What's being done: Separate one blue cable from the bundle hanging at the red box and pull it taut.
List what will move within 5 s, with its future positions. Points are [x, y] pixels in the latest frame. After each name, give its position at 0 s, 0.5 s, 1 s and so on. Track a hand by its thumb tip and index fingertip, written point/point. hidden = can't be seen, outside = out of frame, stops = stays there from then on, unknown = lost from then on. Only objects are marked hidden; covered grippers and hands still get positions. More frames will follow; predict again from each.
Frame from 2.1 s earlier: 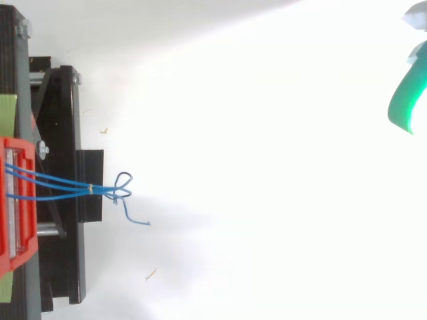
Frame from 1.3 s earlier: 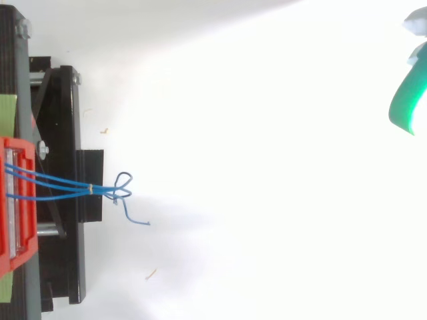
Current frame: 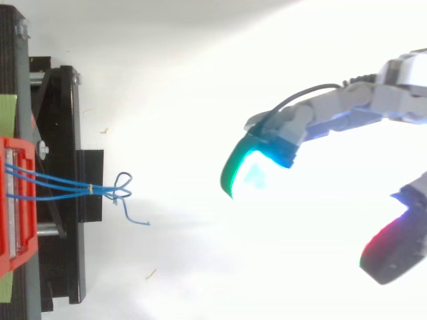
blue cable: [81, 185] [81, 185] [81, 185] [81, 185] [81, 185] [81, 185] [81, 187] [81, 189] [82, 187] [84, 189] [90, 196]
blue cable: [69, 189] [69, 189] [69, 189] [69, 189] [69, 189] [69, 189] [69, 189] [70, 191] [70, 191] [71, 193] [74, 200]
blue cable: [65, 197] [65, 197] [65, 197] [65, 197] [65, 197] [65, 197] [65, 197] [66, 198] [66, 197] [67, 199] [69, 205]
robot hand: [365, 271]/[235, 196] [306, 252]/[196, 182] [248, 233]/[158, 169] [211, 214]/[137, 153] [176, 215]/[113, 166] [131, 229]/[79, 200] [123, 247]/[61, 225] [123, 248]/[67, 231] [128, 232]/[75, 217] [131, 230]/[81, 213] [129, 242]/[87, 224]

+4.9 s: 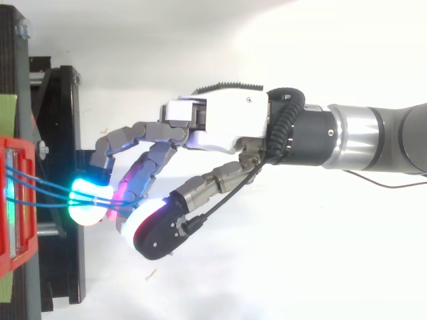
blue cable: [89, 196] [97, 201] [106, 207] [107, 209] [106, 214] stops
blue cable: [74, 200] [79, 204] [84, 210] [84, 211] stops
blue cable: [69, 205] [71, 209] [73, 215] [73, 216] [73, 219] [73, 221] [73, 223] stops
robot hand: [131, 245]/[86, 223] [133, 245]/[99, 232] [139, 249]/[113, 241] [128, 243]/[109, 242] [116, 253]/[103, 249] [118, 263]/[103, 253] [122, 264]/[106, 254] [121, 260]/[108, 255] [120, 256]/[110, 255] [120, 252]/[113, 255] [121, 252]/[115, 255]

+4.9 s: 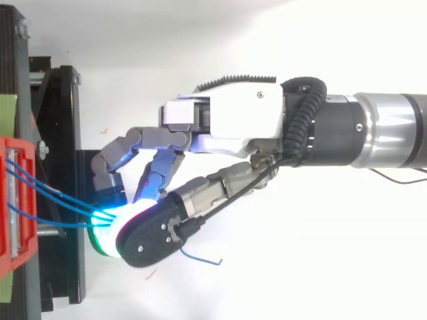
blue cable: [109, 215] [107, 215] [105, 216] [106, 216] [104, 218] [102, 220] stops
blue cable: [83, 213] [82, 214] [82, 215] [81, 215] [81, 217] [80, 219] [80, 219] [80, 221] stops
blue cable: [73, 225] [73, 228] [72, 231] [72, 232] [71, 235] [70, 238] [69, 240] [69, 243] [68, 245] stops
robot hand: [119, 249]/[115, 255] [125, 264]/[114, 256] [131, 278]/[113, 256] [118, 261]/[109, 256] [119, 267]/[108, 257] [120, 274]/[107, 259] [132, 287]/[107, 258] [122, 277]/[105, 260] [126, 289]/[107, 263] [131, 276]/[115, 262] [123, 275]/[115, 261]

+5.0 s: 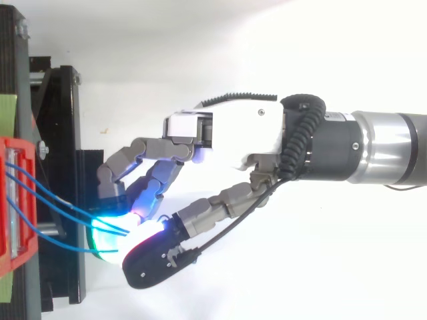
blue cable: [103, 221] [101, 218] [98, 214] [95, 211] [95, 210] [98, 214] [100, 214] [100, 212] [100, 209] [101, 206] [101, 213]
blue cable: [81, 223] [80, 218] [78, 216] [75, 215] [74, 216] [75, 221] [74, 225] [74, 224] [73, 222] [73, 220] [74, 227]
robot hand: [123, 275]/[115, 261] [125, 265]/[113, 259] [114, 256]/[108, 257] [103, 248]/[102, 255] [101, 246]/[102, 253] [104, 253]/[105, 254] [111, 267]/[107, 255] [114, 272]/[107, 253] [112, 269]/[105, 249] [110, 267]/[103, 245] [124, 282]/[107, 253]

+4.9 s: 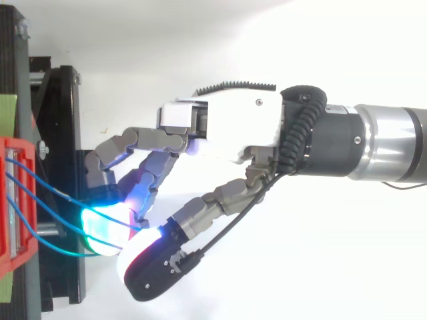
blue cable: [101, 215] [101, 208] [103, 213] [104, 212] [105, 213] [105, 210] [105, 209] [105, 208] [104, 200] [104, 193] [106, 193]
blue cable: [74, 228] [73, 223] [73, 228] [73, 232] [73, 234] [71, 239] [71, 238] [71, 235] [71, 229] [71, 224] [71, 223]
robot hand: [127, 288]/[107, 254] [111, 257]/[108, 250] [113, 271]/[109, 253] [125, 285]/[114, 254] [131, 292]/[116, 256] [124, 284]/[117, 255] [116, 271]/[116, 255] [110, 256]/[116, 252] [107, 238]/[116, 240] [105, 220]/[117, 228] [108, 221]/[120, 228]

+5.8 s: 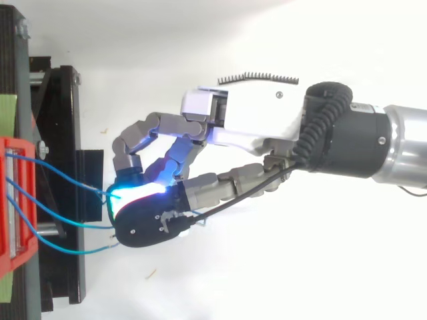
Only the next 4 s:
blue cable: [110, 195] [112, 199] [112, 213] stops
robot hand: [115, 230]/[127, 233] [115, 234]/[127, 236] [116, 248]/[125, 243] stops

